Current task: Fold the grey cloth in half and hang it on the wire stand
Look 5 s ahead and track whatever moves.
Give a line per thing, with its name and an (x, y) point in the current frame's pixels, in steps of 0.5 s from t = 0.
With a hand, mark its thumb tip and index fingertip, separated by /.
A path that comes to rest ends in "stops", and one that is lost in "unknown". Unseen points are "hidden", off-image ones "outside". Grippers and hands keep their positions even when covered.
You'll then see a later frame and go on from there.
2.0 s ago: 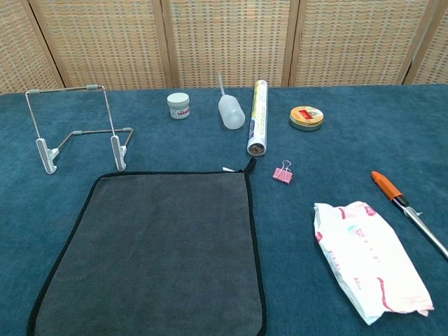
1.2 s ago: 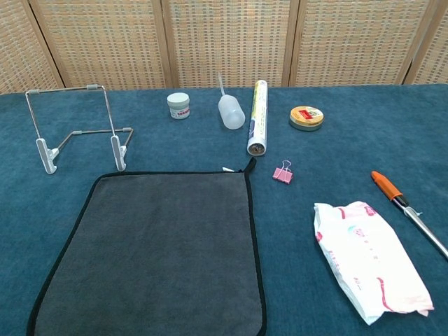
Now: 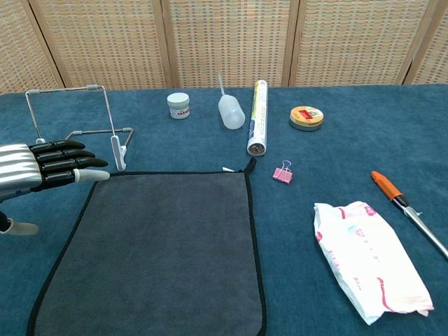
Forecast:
grey and blue cloth: (158, 258) (158, 258) (158, 258) (158, 258) (158, 258) (158, 258) (159, 258) (164, 257) (184, 254) (199, 251) (206, 251)
five-fingered robot hand: (38, 230)/(109, 176) (55, 239)/(124, 188) (68, 242)/(137, 194) (78, 240)/(142, 201) (84, 234)/(140, 209) (86, 230)/(111, 223) (91, 228)/(99, 230) (117, 219)/(125, 221) (155, 216)/(162, 219) (192, 222)/(204, 220) (223, 228)/(236, 225)

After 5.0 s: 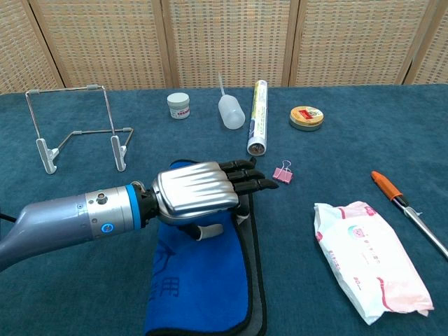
five-fingered robot hand: (223, 228)/(236, 225) (235, 225)/(249, 222) (234, 225)/(299, 187) (221, 200)/(286, 155) (183, 146)/(228, 98) (171, 158)/(203, 122) (180, 173)/(204, 144) (182, 181)/(201, 158) (183, 186)/(198, 164) (182, 188)/(195, 167) (183, 190)/(188, 173)

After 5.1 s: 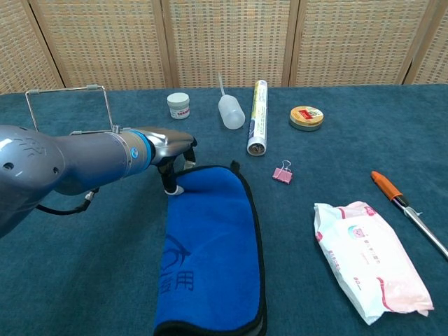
grey and blue cloth: (211, 255) (211, 254) (211, 242) (208, 182) (192, 101) (160, 57) (116, 48) (86, 59) (69, 76) (70, 97) (68, 108)
five-fingered robot hand: (183, 190)/(186, 174) (184, 190)/(184, 177) (190, 166)/(189, 153) (191, 105)/(189, 91) (170, 31)/(169, 18) (141, 0)/(142, 0) outside outside outside outside outside

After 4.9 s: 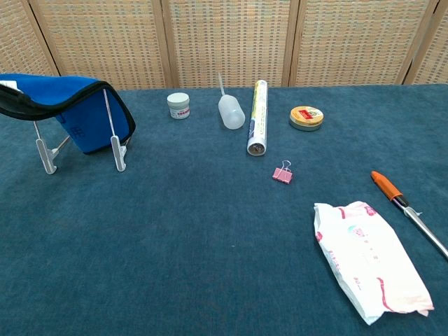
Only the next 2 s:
grey and blue cloth: (68, 106) (71, 115) (77, 120) stops
five-fingered robot hand: outside (1, 132)/(7, 115) (6, 145)/(31, 106) outside outside

